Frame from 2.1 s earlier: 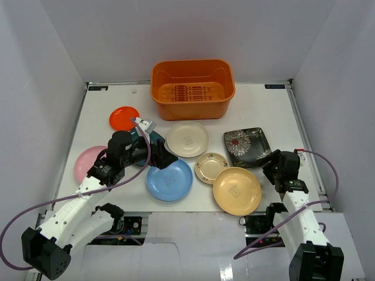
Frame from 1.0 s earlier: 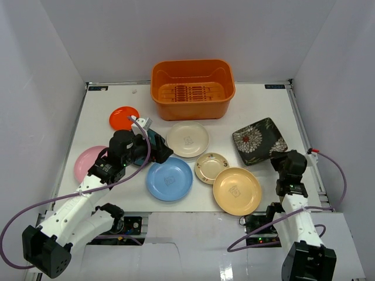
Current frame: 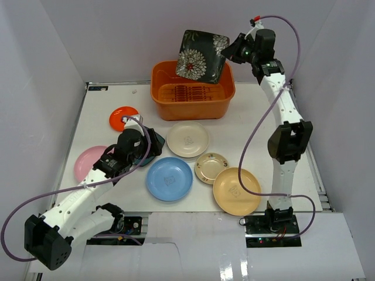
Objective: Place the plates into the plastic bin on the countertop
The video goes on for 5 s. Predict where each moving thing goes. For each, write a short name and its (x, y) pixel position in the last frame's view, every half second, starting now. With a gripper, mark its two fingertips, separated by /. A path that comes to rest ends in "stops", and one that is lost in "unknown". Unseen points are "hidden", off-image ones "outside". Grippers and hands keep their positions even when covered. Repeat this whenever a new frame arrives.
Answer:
black floral square plate: (202, 57) (190, 94) (192, 99) (195, 101) stops
teal square plate: (144, 145) (144, 145) (143, 145) (143, 145) (142, 143) (143, 140) (141, 142) (138, 139) (142, 134) (149, 129) (165, 114)
robot's left gripper: (145, 147)/(162, 145) (137, 158)/(153, 150) (129, 159)/(141, 147) (134, 166)/(143, 155) (138, 162)/(141, 157) (136, 157)/(136, 157) (132, 157)/(132, 157) (129, 153)/(129, 153) (130, 147)/(130, 147) (134, 143)/(134, 143) (142, 137)/(148, 132)
robot's right gripper: (223, 52)/(223, 52) (205, 88)/(206, 88) (204, 87)/(216, 89) (205, 80)/(217, 81) (201, 102)/(212, 100) (192, 118)/(203, 115) (169, 139)/(180, 136) (158, 135)/(168, 132) (155, 136)/(166, 134) (164, 137)/(166, 136) (186, 119)/(186, 119)

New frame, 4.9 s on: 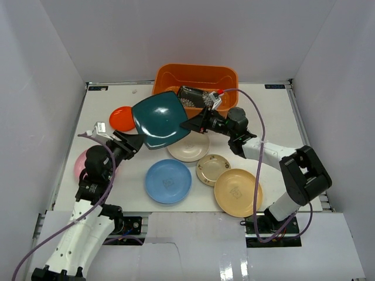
teal square plate: (161, 120) (192, 83) (200, 81) (199, 93) (203, 93) (203, 98) (204, 101) stops
cream round plate: (188, 143) (188, 143) (188, 143) (188, 143) (188, 143) (184, 140) (182, 129) (186, 100) (195, 82) (198, 92) (197, 95)
yellow round plate: (238, 193) (238, 193) (238, 193) (238, 193) (238, 193) (238, 193) (238, 193) (238, 193) (238, 193) (238, 193) (237, 176)
robot's left gripper: (140, 139)/(146, 134) (147, 133)/(157, 128) (152, 145)/(163, 138) (159, 144)/(170, 138) (162, 144)/(170, 140) (168, 142)/(168, 142) (162, 131)/(162, 131) (165, 98)/(165, 98) (174, 85)/(174, 85) (176, 90)/(182, 88) (169, 86)/(181, 83)
robot's right gripper: (181, 123)/(181, 123) (210, 91)/(210, 91) (213, 89)/(214, 89) (208, 97)/(212, 100) (204, 87)/(219, 91) (207, 86)/(223, 88) (209, 131)/(213, 130) (205, 178)/(219, 171) (209, 197)/(222, 189) (215, 204)/(224, 199) (219, 193)/(219, 192)

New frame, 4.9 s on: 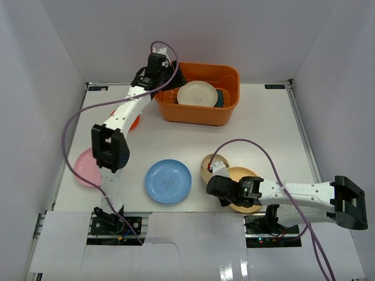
yellow round plate: (241, 190) (225, 128) (208, 95) (197, 89) (197, 92) (197, 94) hidden hidden hidden hidden hidden
blue round plate: (168, 181) (168, 181) (168, 181) (171, 166) (179, 124) (188, 86) (197, 88) (197, 94) stops
pink round plate: (96, 166) (96, 166) (96, 166) (96, 166) (96, 166) (96, 166) (96, 166) (96, 166) (96, 166) (100, 170) (138, 155)
robot's left gripper: (175, 85)/(186, 82) (143, 145)/(155, 142) (139, 180)/(152, 174) (147, 181)/(149, 180) (147, 151)/(148, 151) (168, 88)/(170, 88) (176, 95)/(187, 91) (160, 83)/(178, 79) (121, 116)/(141, 116) (126, 134)/(145, 135) (122, 120)/(142, 116)
robot's right gripper: (220, 197)/(221, 196) (200, 151)/(200, 151) (177, 89)/(177, 89) (174, 99)/(181, 92) (194, 95)/(202, 90) (228, 138)/(228, 138) (218, 148)/(219, 147) (179, 156)/(181, 155) (124, 165)/(135, 160) (119, 164)/(120, 163) (159, 150)/(159, 150)

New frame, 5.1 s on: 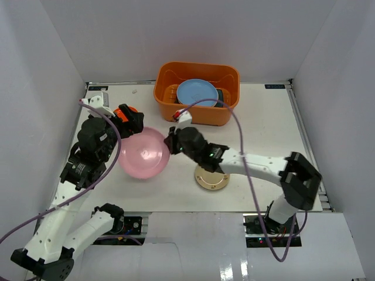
pink round plate: (144, 153) (199, 78) (199, 85) (198, 92) stops
small red-orange plate: (124, 118) (124, 118) (124, 118) (124, 118) (127, 116) (143, 86) (193, 80) (195, 91) (195, 93) hidden hidden
small beige patterned plate: (212, 173) (212, 173) (212, 173) (212, 173) (212, 173) (207, 175) (211, 144) (214, 105) (204, 95) (197, 93) (195, 92)
robot's left gripper: (122, 118)/(142, 113) (137, 123)/(152, 114) (121, 135)/(131, 123) (114, 136)/(121, 126) (117, 124)/(117, 124) (130, 93)/(130, 93) (182, 80)/(182, 80) (176, 66)/(190, 59) (142, 83)/(159, 79) (148, 121)/(164, 120) (140, 132)/(155, 135)
robot's right gripper: (166, 139)/(166, 139) (222, 76)/(222, 76) (210, 88)/(223, 89) (213, 155)/(225, 154) (223, 172)/(234, 173) (221, 170)/(221, 170) (227, 139)/(228, 139) (232, 102)/(232, 102) (215, 82)/(228, 86) (228, 98)/(245, 98) (244, 135)/(261, 131)

